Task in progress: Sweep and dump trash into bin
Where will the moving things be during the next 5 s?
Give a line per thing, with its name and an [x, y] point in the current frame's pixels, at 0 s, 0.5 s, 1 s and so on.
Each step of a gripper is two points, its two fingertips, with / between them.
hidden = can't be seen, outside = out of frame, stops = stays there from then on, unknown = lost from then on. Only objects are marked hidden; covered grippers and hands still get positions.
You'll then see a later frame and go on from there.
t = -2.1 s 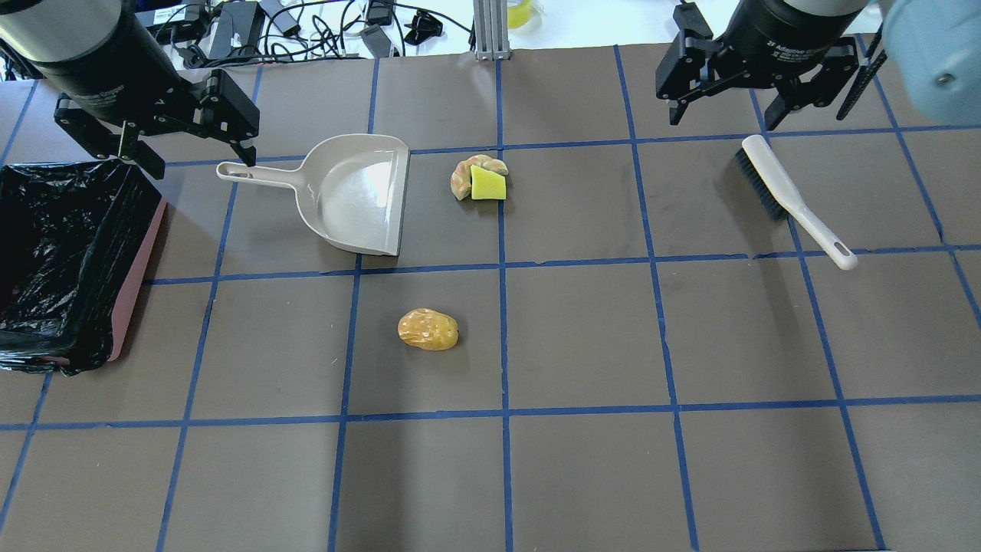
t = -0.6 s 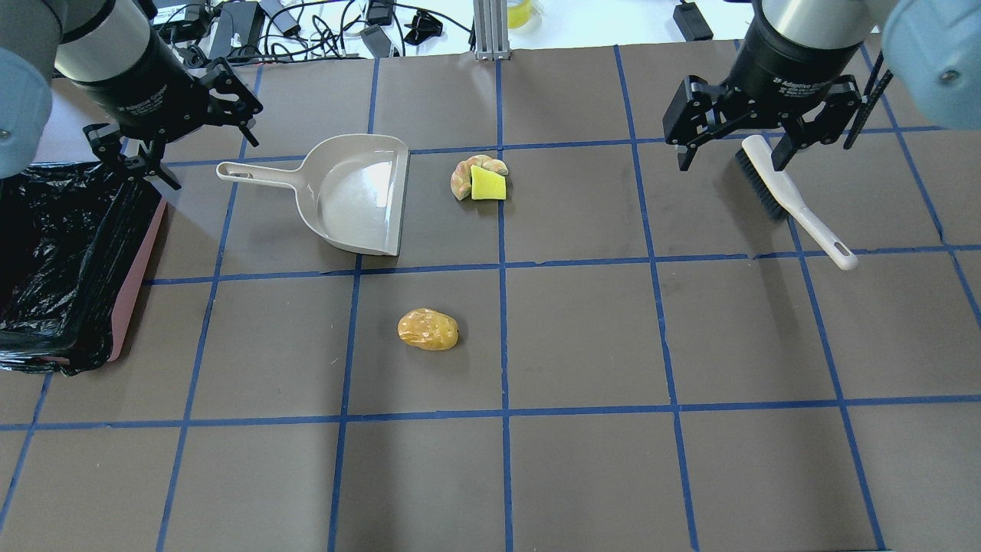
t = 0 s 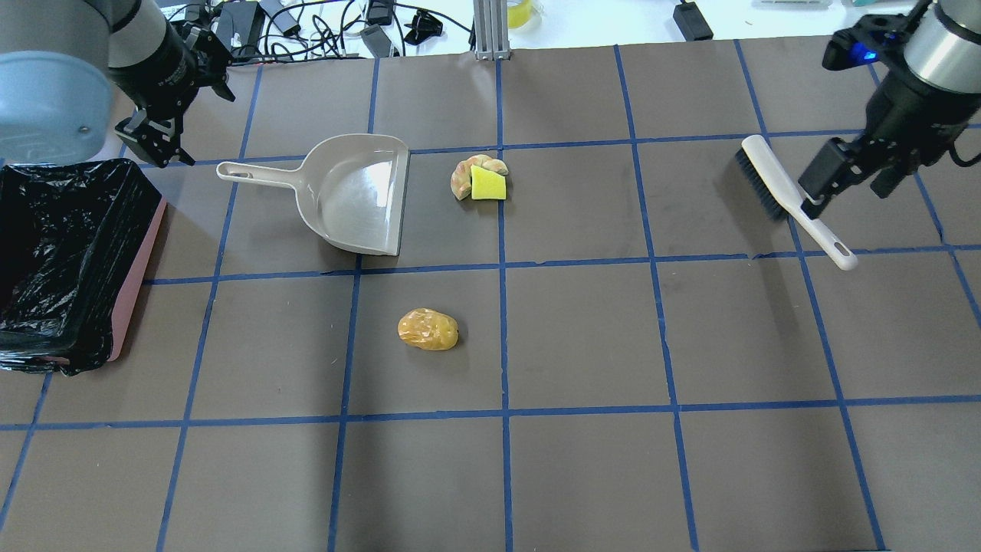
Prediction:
white hand brush with black bristles: [786, 195] [786, 195] [786, 195] [786, 195] [785, 195] [781, 190] [754, 186] [679, 197] [605, 208] [556, 210] [513, 210]
yellow sponge piece: [487, 184] [487, 184] [487, 184] [487, 184] [487, 184] [487, 184] [487, 184] [487, 184] [487, 184] [479, 183] [468, 182]
curved croissant: [475, 173] [475, 173] [475, 173] [475, 173] [475, 173] [475, 173] [475, 173] [475, 173] [475, 173] [466, 172] [456, 171]
robot's left gripper: [190, 160]/[226, 103] [206, 127]/[224, 72] [228, 129]/[237, 80] [238, 165]/[246, 121] [247, 188]/[255, 147] [251, 203]/[260, 163] [254, 203]/[261, 173] [248, 186]/[251, 171] [249, 178]/[252, 163] [266, 194]/[271, 179] [269, 190]/[273, 176]
robot's right gripper: [807, 211]/[873, 192] [869, 224]/[922, 198] [831, 251]/[878, 229] [813, 262]/[861, 245] [818, 259]/[852, 247] [826, 257]/[841, 252] [805, 233]/[821, 228] [687, 244]/[705, 240] [599, 274]/[617, 273] [550, 277]/[568, 277] [513, 278]/[530, 278]

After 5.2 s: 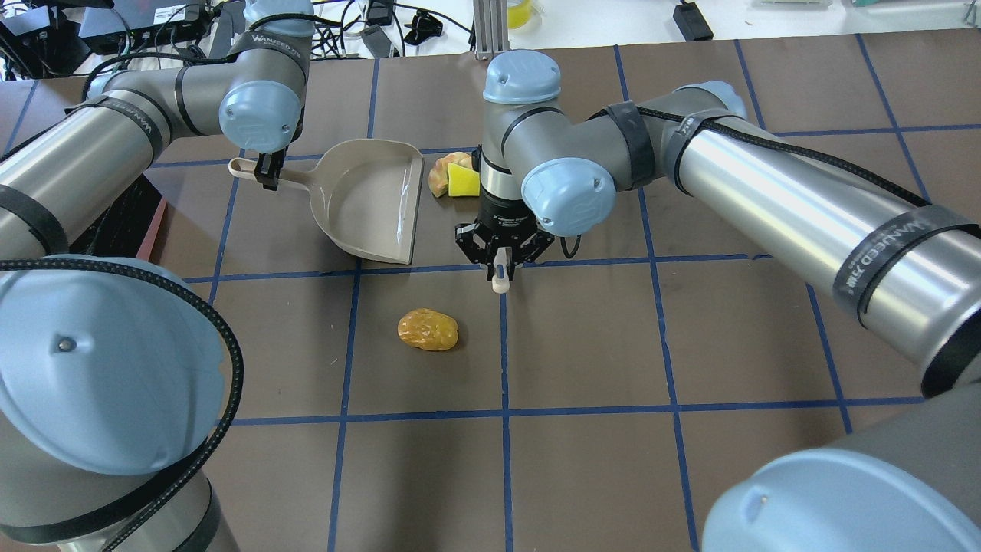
beige dustpan: [357, 195] [357, 195] [357, 195] [361, 194] [361, 188] [357, 178] [351, 215] [344, 277] [341, 305] [339, 314] [334, 292]
white hand brush with black bristles: [494, 210] [446, 207] [409, 201] [429, 202] [457, 236] [479, 288] [474, 328] [452, 361] [437, 370] [425, 365] [392, 346]
yellow sponge piece: [463, 181] [413, 179] [374, 179] [377, 178] [380, 172] [374, 163] [368, 199] [361, 261] [357, 289] [354, 299] [347, 276]
curved croissant: [451, 170] [403, 166] [365, 168] [364, 170] [366, 165] [363, 155] [357, 190] [350, 249] [346, 276] [342, 286] [333, 264]
orange-brown potato-like lump: [428, 330] [428, 330] [428, 330] [428, 330] [428, 330] [428, 330] [427, 332] [425, 336] hidden hidden [363, 310]
robot's left gripper: [269, 190]/[273, 175] [269, 190]/[273, 175] [269, 190]/[273, 175] [275, 190]/[279, 175] [277, 188]/[281, 173] [278, 182]/[281, 166] [248, 220]/[253, 205] [249, 285]/[254, 267] [241, 330]/[246, 312] [243, 330]/[247, 311] [230, 293]/[233, 274]
robot's right gripper: [493, 277]/[510, 277] [443, 273]/[460, 273] [406, 264]/[423, 264] [425, 264]/[443, 264] [475, 287]/[493, 287] [495, 347]/[515, 350] [474, 417]/[494, 423] [450, 444]/[470, 450] [441, 445]/[461, 451] [427, 437]/[446, 442] [380, 416]/[400, 421]

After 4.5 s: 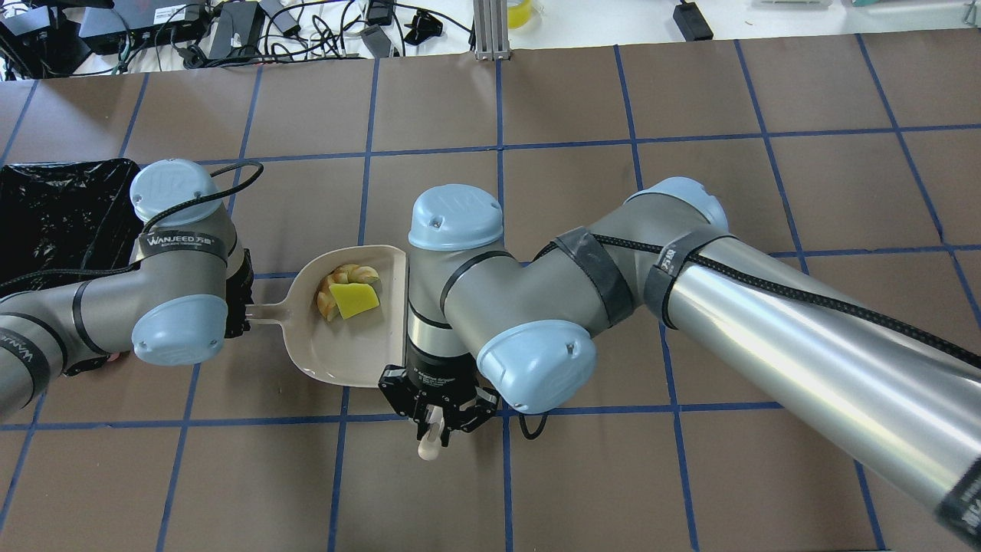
beige dustpan: [339, 314] [333, 292] [333, 283] [337, 284] [341, 283] [345, 282] [343, 248] [294, 188] [182, 179] [65, 173] [19, 180]
white hand brush with black bristles: [425, 365] [391, 345] [369, 332] [356, 323] [388, 316] [426, 310] [552, 258] [672, 211] [721, 192] [766, 174] [784, 173]
yellow sponge piece: [354, 299] [346, 275] [345, 265] [349, 265] [356, 265] [364, 264] [360, 229] [307, 169] [192, 163] [72, 160] [23, 167]
curved croissant: [342, 287] [333, 263] [331, 254] [334, 256] [341, 253] [349, 250] [346, 217] [293, 159] [180, 150] [64, 146] [18, 150]
orange-brown potato-like lump: hidden [363, 310] [350, 309] [327, 307] [334, 306] [344, 305] [340, 272] [287, 217] [170, 213] [48, 213] hidden
robot's left gripper: [243, 329]/[246, 310] [230, 292]/[233, 273] [235, 291]/[238, 272] [240, 294]/[243, 276] [246, 292]/[249, 274] [251, 291]/[255, 273] [244, 260]/[247, 242] [188, 212]/[191, 193] [65, 188]/[68, 169] outside outside
robot's right gripper: [425, 436]/[444, 441] [379, 416]/[399, 420] [363, 404]/[382, 408] [334, 392]/[354, 395] [359, 388]/[379, 391] [432, 384]/[452, 385] [558, 339]/[580, 337] [675, 281]/[698, 281] [784, 244]/[804, 242] [796, 225]/[814, 223] [804, 235]/[822, 234]

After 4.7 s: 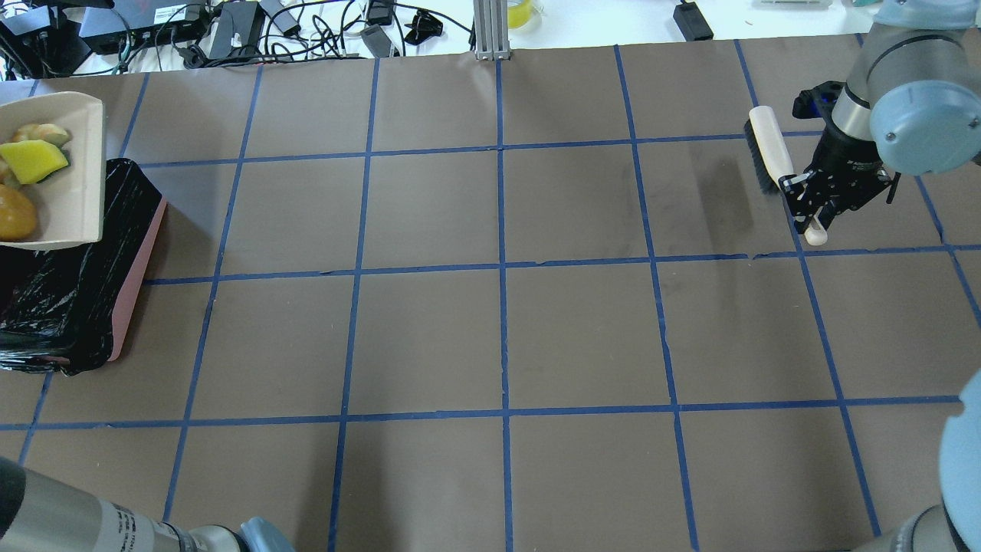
beige dustpan: [28, 172] [15, 183] [3, 195] [5, 187] [7, 180] [6, 161] [5, 131] [20, 100] [77, 90] [180, 116] [274, 140]
white hand brush with black bristles: [780, 169] [786, 175] [791, 181] stops
yellow sponge piece: [34, 159] [18, 170] [3, 181] [2, 196] [1, 211] [5, 247] [24, 280] [40, 271] stops
curved croissant: [26, 144] [14, 153] [3, 161] [4, 171] [6, 181] [33, 219] [69, 264] hidden hidden hidden hidden
orange-brown potato-like lump: [9, 213] hidden hidden hidden hidden hidden [45, 317] stops
robot's left gripper: outside outside outside outside outside outside outside outside outside [85, 69]/[96, 50] [179, 126]/[187, 108]
robot's right gripper: [800, 229]/[818, 227] [806, 238]/[823, 236] [807, 245]/[825, 243] [806, 248]/[837, 245] [801, 234]/[862, 228] [834, 184]/[907, 177] [859, 134]/[948, 127] [745, 85]/[839, 84] [671, 102]/[762, 99] [666, 108]/[755, 101] [666, 111]/[754, 104]

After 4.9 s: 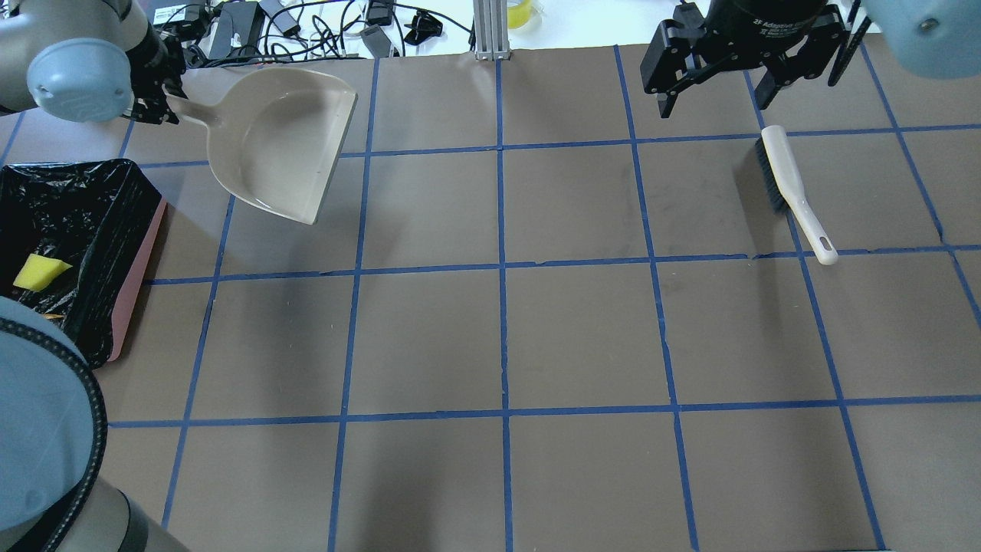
beige dustpan: [271, 140] [297, 146] [323, 152] [339, 162] [342, 173] stops
robot's left gripper: [173, 122]/[181, 104] [226, 145]/[231, 128] [248, 159]/[251, 143] [254, 173]/[258, 158] [256, 181]/[259, 166] [256, 180]/[259, 165] [260, 179]/[264, 158] [262, 163]/[270, 141] [241, 120]/[288, 95] [257, 135]/[318, 108] [226, 154]/[296, 144]

